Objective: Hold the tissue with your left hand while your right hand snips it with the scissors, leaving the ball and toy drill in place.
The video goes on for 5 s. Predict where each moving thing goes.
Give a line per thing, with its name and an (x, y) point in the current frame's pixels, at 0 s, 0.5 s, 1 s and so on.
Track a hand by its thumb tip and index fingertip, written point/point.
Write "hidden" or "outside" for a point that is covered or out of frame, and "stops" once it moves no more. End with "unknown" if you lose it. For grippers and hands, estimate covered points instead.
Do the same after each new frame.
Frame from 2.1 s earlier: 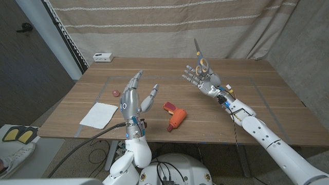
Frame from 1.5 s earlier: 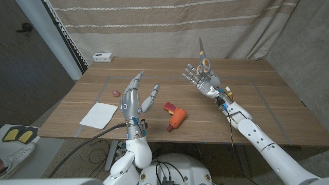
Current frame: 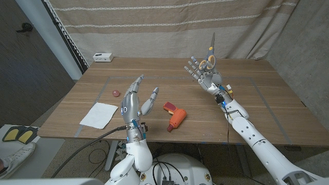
grey and orange scissors: (209, 57) (207, 58) (205, 58) (201, 60) (200, 61) (201, 61) (203, 61) stops
right robot hand: (209, 62)/(192, 58) (208, 62)/(192, 58) (207, 63)/(192, 59) (204, 63)/(191, 60) (202, 63)/(189, 61) (204, 63)/(190, 62) (206, 64)/(191, 62) (206, 64)/(191, 61) (207, 64)/(191, 62) (207, 65)/(192, 64) (205, 67)/(192, 67)

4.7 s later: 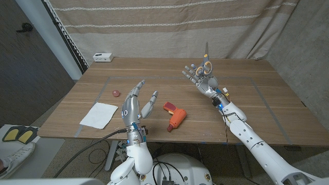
left robot hand: (157, 91)/(144, 80) (157, 92)/(144, 81) (156, 92)/(144, 82) (156, 92)/(144, 82) (157, 93)/(145, 83) (157, 93)/(145, 83) (157, 93)/(147, 84) (157, 94)/(148, 86) (158, 94)/(149, 87) (159, 95)/(150, 88) (159, 96)/(151, 90)

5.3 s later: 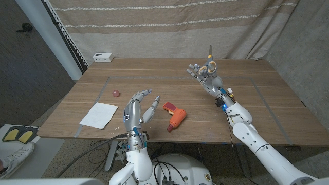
right robot hand: (211, 65)/(196, 65) (211, 65)/(196, 66) (211, 66)/(197, 67) (211, 66)/(197, 67) (211, 68)/(198, 67) (211, 69)/(200, 66) (211, 69)/(200, 66) (211, 67)/(200, 68) (212, 65)/(200, 70) (213, 65)/(199, 72) (214, 64)/(198, 72)

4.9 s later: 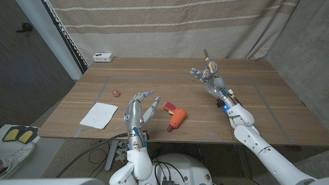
grey and orange scissors: (210, 66) (210, 66) (210, 65) (208, 64) (205, 64) (204, 66) (203, 68) (201, 70) (199, 72) stops
right robot hand: (214, 64)/(198, 72) (214, 64)/(198, 72) (212, 66)/(198, 71) (209, 68)/(199, 73) (206, 68)/(199, 74) (207, 69)/(198, 74) (207, 70)/(196, 75) (204, 72)/(192, 75) (203, 73)/(189, 78) (203, 73)/(189, 79) (203, 73)/(190, 80)

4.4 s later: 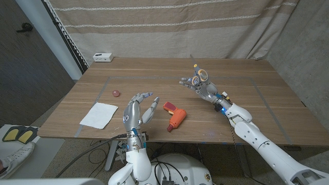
grey and orange scissors: (198, 72) (198, 72) (198, 72) (198, 72) (198, 72) (199, 71) (199, 70) (199, 69) (197, 71) (194, 73) (192, 75)
left robot hand: (158, 97)/(153, 93) (159, 97)/(153, 93) (159, 98)/(153, 93) (159, 98)/(153, 94) (158, 98)/(152, 94) (157, 98)/(152, 94) (157, 98)/(151, 94) (156, 98)/(150, 94) (151, 97)/(145, 93) (147, 96)/(141, 93) (141, 95)/(135, 91)
right robot hand: (203, 73)/(189, 79) (203, 73)/(190, 80) (204, 73)/(191, 80) (204, 73)/(191, 80) (203, 73)/(190, 80) (204, 72)/(188, 79) (205, 71)/(185, 78) (206, 69)/(183, 77) (203, 70)/(180, 79) (200, 71)/(178, 81) (198, 72)/(175, 83)

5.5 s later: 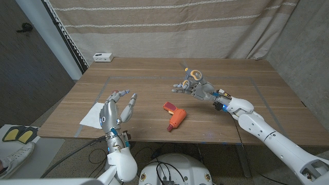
grey and orange scissors: (190, 76) (190, 78) (189, 78) (187, 79) (186, 80) stops
left robot hand: (136, 94)/(129, 91) (129, 97)/(121, 92) (128, 101)/(118, 95) (126, 104)/(114, 98) (122, 107)/(109, 100) (118, 109)/(104, 101) (116, 111)/(101, 103) (116, 111)/(100, 103) (116, 111)/(101, 103) (116, 111)/(101, 104) (114, 113)/(99, 105)
right robot hand: (196, 74)/(174, 85) (196, 76)/(173, 88) (195, 77)/(173, 90) (193, 78)/(172, 91) (192, 79)/(171, 92) stops

